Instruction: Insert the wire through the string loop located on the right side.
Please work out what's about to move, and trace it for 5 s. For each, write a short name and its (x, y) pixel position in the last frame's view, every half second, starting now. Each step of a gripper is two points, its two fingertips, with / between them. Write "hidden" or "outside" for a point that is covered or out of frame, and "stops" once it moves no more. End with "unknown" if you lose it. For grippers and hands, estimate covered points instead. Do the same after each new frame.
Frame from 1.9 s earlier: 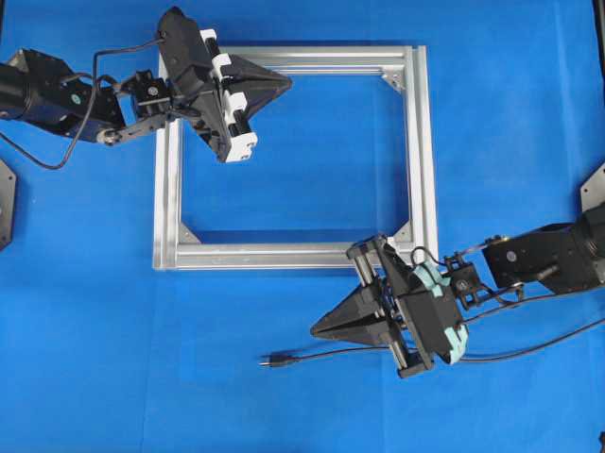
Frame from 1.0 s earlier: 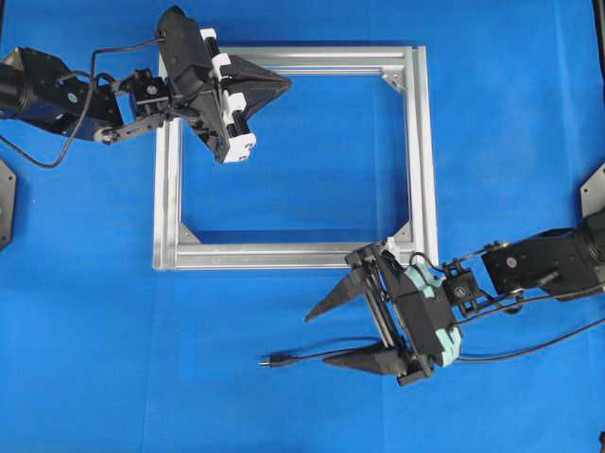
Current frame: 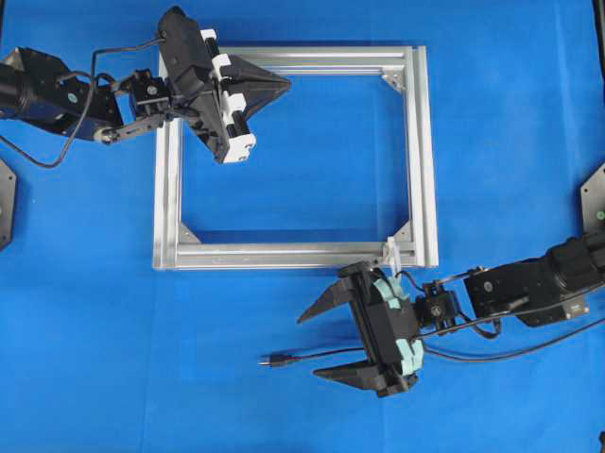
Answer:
black wire with USB plug: (433, 355) (432, 350) (431, 345) (431, 342) (432, 341) (432, 340) (432, 340) (432, 340) (432, 340) (432, 340) (456, 325)
robot's right gripper: (306, 381)/(291, 318) (306, 381)/(294, 320) (299, 355)/(297, 343) (299, 351)/(299, 350) (303, 354)/(302, 352) (305, 347)/(305, 346) (306, 347)/(305, 346) (305, 347)/(305, 345) (306, 347)/(305, 345) (306, 346)/(305, 345) (342, 338)/(342, 337)

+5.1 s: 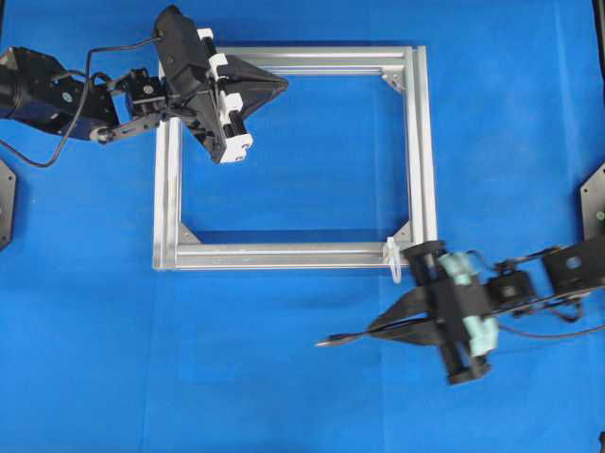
black wire with USB plug: (461, 322) (500, 296) (507, 291) (504, 255) (504, 251) (504, 249) (504, 249) (504, 249) (504, 249) (499, 250) (485, 256)
robot's right gripper: (359, 337)/(358, 335) (441, 311)/(440, 310) (456, 305)/(456, 303) (448, 268)/(448, 267) (446, 259)/(446, 258) (446, 259)/(446, 258) (446, 259)/(446, 258) (446, 259)/(446, 257) (446, 259)/(446, 257) (439, 259)/(439, 258) (404, 263)/(404, 262)

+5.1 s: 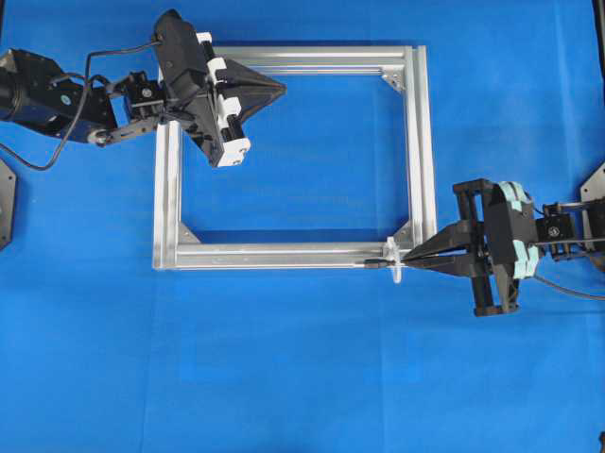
robot's left gripper: (276, 91)/(277, 95) (278, 106)/(279, 110) (282, 228)/(281, 233) (283, 251)/(282, 256) (352, 260)/(352, 265) (365, 265)/(365, 270) (366, 236)/(364, 299) (365, 243)/(364, 302) stops

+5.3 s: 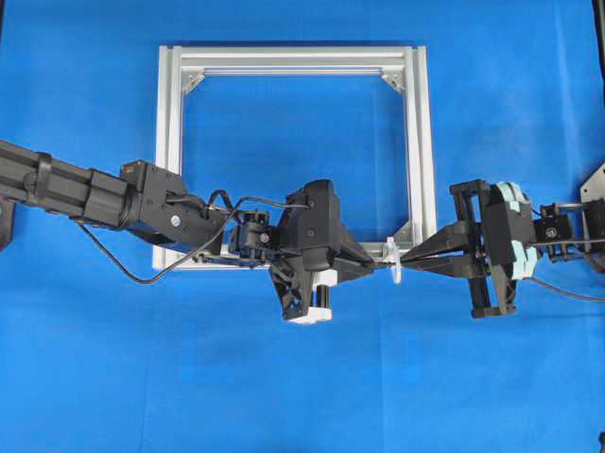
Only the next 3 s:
black wire with USB plug: (480, 258) (480, 262) (480, 266) (447, 274) (409, 279) (366, 272) (356, 270)
robot's left gripper: (364, 266)/(363, 278) (364, 267)/(363, 276) (363, 268)/(363, 278) (322, 260)/(322, 270) (220, 245)/(220, 255) (133, 240)/(132, 249) (116, 243)/(113, 253)
robot's right gripper: (398, 264)/(397, 262) (398, 266)/(398, 261) (402, 297)/(396, 232) stops

